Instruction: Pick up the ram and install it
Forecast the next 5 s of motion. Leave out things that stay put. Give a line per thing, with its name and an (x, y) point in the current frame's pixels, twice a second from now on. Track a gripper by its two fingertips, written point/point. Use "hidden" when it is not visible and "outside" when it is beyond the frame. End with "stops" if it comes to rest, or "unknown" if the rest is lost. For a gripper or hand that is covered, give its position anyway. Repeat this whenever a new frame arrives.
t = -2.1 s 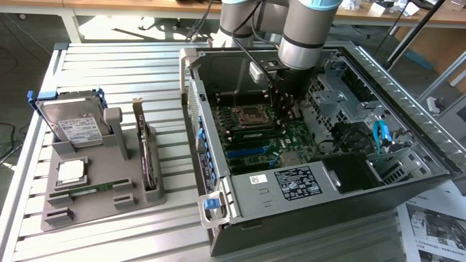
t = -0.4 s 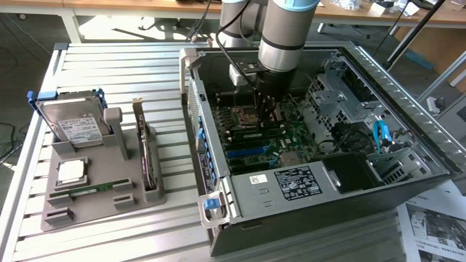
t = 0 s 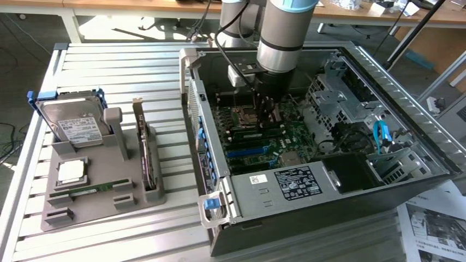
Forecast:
black robot gripper: (258, 128)/(261, 130) (257, 128)/(260, 130) (256, 129)/(259, 131) (258, 126)/(260, 128) (260, 121)/(263, 123) (263, 113)/(265, 115) (264, 107)/(267, 110) stops

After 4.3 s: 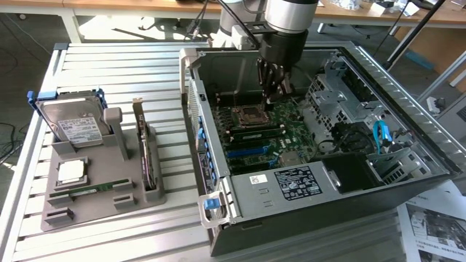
black robot gripper: (264, 107)/(267, 109) (264, 107)/(266, 110) (264, 107)/(265, 110) (263, 108)/(264, 111) (263, 108)/(263, 111) (262, 108)/(262, 111) (262, 108)/(261, 111) (261, 108)/(260, 111) stops

